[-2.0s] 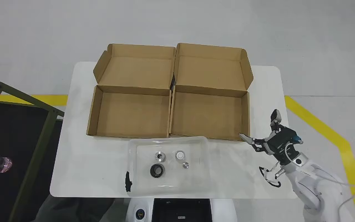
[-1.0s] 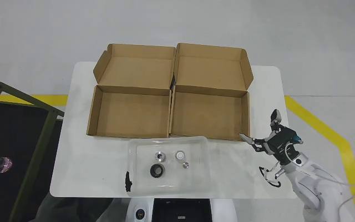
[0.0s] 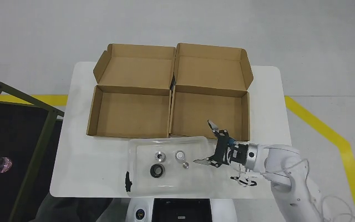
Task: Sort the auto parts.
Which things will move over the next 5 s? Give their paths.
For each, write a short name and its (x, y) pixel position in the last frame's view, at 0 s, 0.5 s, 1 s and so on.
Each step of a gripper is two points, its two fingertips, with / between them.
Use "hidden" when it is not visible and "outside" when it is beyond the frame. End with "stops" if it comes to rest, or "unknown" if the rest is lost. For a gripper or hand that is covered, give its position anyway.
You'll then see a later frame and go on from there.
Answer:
white plastic bottle: (180, 156) (180, 156) (180, 156) (180, 156) (180, 156) (176, 150) (172, 145) (177, 128) (189, 111) (196, 100) (193, 97)
robot's right gripper: (194, 164)/(205, 123) (182, 182)/(183, 139) (178, 186)/(178, 145) (177, 181)/(179, 144) (177, 166)/(178, 150) (172, 162)/(173, 151) (166, 155)/(168, 141) (173, 135)/(178, 121) (184, 118)/(190, 104) (191, 106)/(197, 93) (190, 99)/(194, 89)

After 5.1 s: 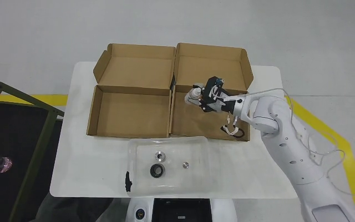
white plastic bottle: (193, 96) (187, 100) (185, 102) stops
robot's right gripper: (189, 99)/(193, 90) (183, 104)/(186, 95) (180, 105)/(184, 96) (180, 109)/(189, 86) (182, 123)/(189, 93) (182, 157)/(187, 120) (181, 175)/(182, 143) (182, 179)/(181, 149) (185, 179)/(183, 151) (184, 173)/(183, 156) (179, 166)/(179, 163)

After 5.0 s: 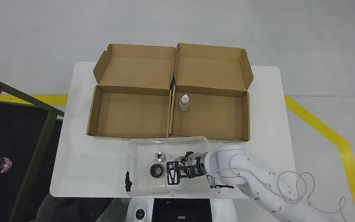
small silver-capped bottle: (184, 165) (183, 153) (181, 140) (179, 128) (189, 117) (196, 107) (199, 104) (201, 105) hidden hidden hidden
robot's right gripper: (179, 166)/(179, 163) (168, 161)/(168, 157) (163, 147)/(163, 144) (174, 130)/(174, 126) (185, 119)/(186, 115) (192, 108)/(193, 104) (196, 106)/(197, 102) (197, 107)/(198, 104) (196, 110)/(197, 107) (195, 111)/(195, 109) (193, 114)/(197, 101)

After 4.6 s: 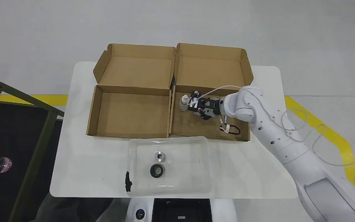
robot's right gripper: (194, 113)/(196, 107) (195, 112)/(198, 99) (196, 116)/(200, 97) (183, 134)/(185, 113) (168, 153)/(168, 131) (162, 165)/(160, 145) (164, 165)/(163, 147) (165, 164)/(163, 146) (162, 165)/(160, 147) (159, 164)/(158, 149) (154, 160)/(153, 151)

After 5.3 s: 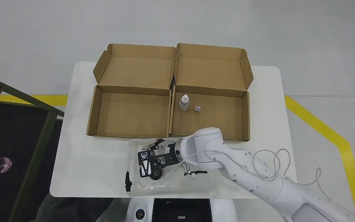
silver metal bushing: (149, 154) (145, 145) (148, 132) (157, 120) (157, 111) (153, 107) hidden hidden hidden hidden (155, 107)
robot's right gripper: (148, 160)/(146, 150) (142, 152)/(141, 141) (145, 138)/(145, 126) (154, 127)/(155, 115) (152, 117)/(154, 105) (149, 111)/(150, 101) (150, 108)/(151, 99) (151, 111)/(152, 102) (152, 111)/(153, 102) (151, 112)/(153, 97) (141, 118)/(142, 99)

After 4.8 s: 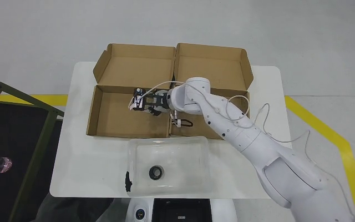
black ring bearing: (156, 173) (156, 173) (156, 173) (156, 173) (156, 173) (156, 173) (154, 171) (150, 166) (147, 158) (146, 143) (147, 126)
robot's right gripper: (144, 113)/(146, 95) (141, 132)/(141, 113) (146, 163)/(145, 141) (154, 179)/(151, 157) (163, 184)/(158, 160) (160, 185)/(155, 159) (155, 179)/(151, 162) (150, 175)/(147, 160) (146, 169)/(144, 152) (145, 153)/(144, 136) (146, 135)/(147, 118)

